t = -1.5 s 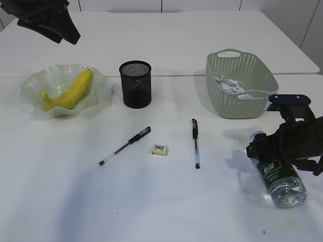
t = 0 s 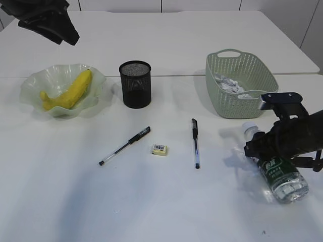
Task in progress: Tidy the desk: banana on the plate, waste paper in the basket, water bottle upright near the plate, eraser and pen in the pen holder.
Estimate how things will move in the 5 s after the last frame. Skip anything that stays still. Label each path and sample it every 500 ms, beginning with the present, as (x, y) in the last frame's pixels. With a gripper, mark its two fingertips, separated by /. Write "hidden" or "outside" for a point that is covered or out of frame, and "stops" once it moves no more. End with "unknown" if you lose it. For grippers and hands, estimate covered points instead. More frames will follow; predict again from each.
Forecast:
clear water bottle with green label: (276, 165) (272, 140) (266, 113) (260, 80) (253, 56) (246, 36) (238, 16) stops
robot's left gripper: (67, 35)/(79, 36) (68, 30)/(81, 31) (73, 24)/(85, 24) (81, 15)/(93, 13) outside outside outside outside outside outside outside
robot's right gripper: (247, 154)/(263, 151) (239, 126)/(254, 124) (237, 100)/(252, 98) (229, 64)/(244, 62) (218, 33)/(232, 31) outside outside outside stops

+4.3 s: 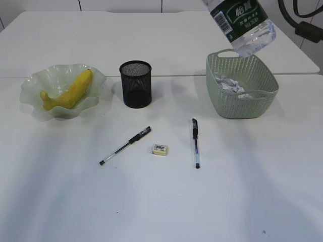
clear water bottle with green label: (237, 14) (237, 14) (236, 15) (236, 15) (234, 14) (226, 9) (213, 3) (195, 4) (178, 6) (164, 7) (157, 6)
robot's left gripper: outside outside outside (86, 26)/(88, 27) (85, 19)/(87, 19) (84, 15)/(86, 13) (106, 20)/(108, 19) (106, 18)/(108, 16) (106, 17)/(108, 16) (106, 17)/(108, 16) (105, 15)/(107, 12)

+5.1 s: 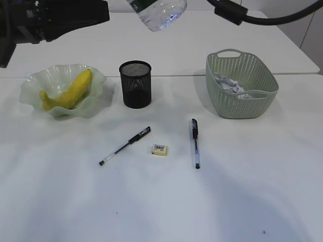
clear water bottle with green label: (156, 6) (154, 5) (149, 4) (139, 2) (131, 1) (132, 1) (131, 1) hidden hidden hidden hidden
robot's left gripper: (103, 11)/(106, 8) outside outside outside outside outside outside outside outside stops

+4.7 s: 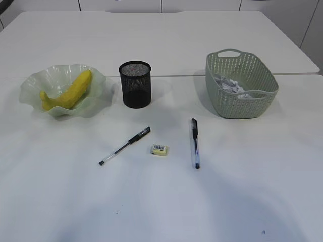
clear water bottle with green label: hidden hidden hidden hidden hidden hidden (87, 2) (81, 6) (71, 5) (64, 4) (62, 4)

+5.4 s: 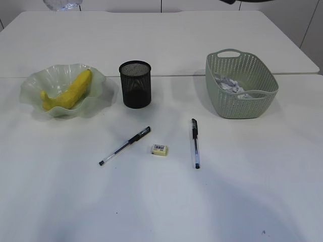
clear water bottle with green label: (63, 3) (61, 3) (50, 4) (43, 5) (49, 8) (52, 10) (52, 19) (48, 40) (45, 61) (51, 82) (52, 84)
robot's left gripper: outside outside outside outside outside outside/(54, 2) (52, 20)/(64, 25) (52, 47)/(63, 52) (55, 73)/(65, 79) (60, 95)/(69, 101) (64, 96)/(73, 102)

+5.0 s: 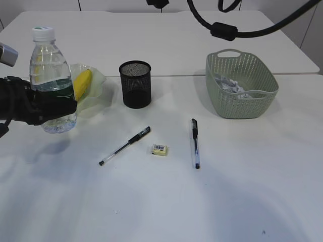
clear water bottle with green label: (52, 84) (56, 80) (44, 77) (38, 82) (50, 105) (54, 102) (57, 112) (58, 115) (59, 114) (62, 113) (68, 114)
robot's left gripper: (64, 96)/(73, 102) (69, 92)/(77, 98) (67, 91)/(74, 99) (50, 93)/(58, 100) (63, 115)/(69, 122) (66, 111)/(72, 117) (70, 120)/(76, 127) (71, 122)/(76, 129) (71, 121)/(76, 128) (72, 119)/(77, 129) (82, 119)/(86, 129)
robot's right gripper: outside outside (191, 14)/(219, 5) (192, 28)/(219, 18) (192, 30)/(218, 20) (190, 37)/(215, 26) (189, 40)/(213, 27) (189, 39)/(213, 27) (189, 39)/(212, 26) stops

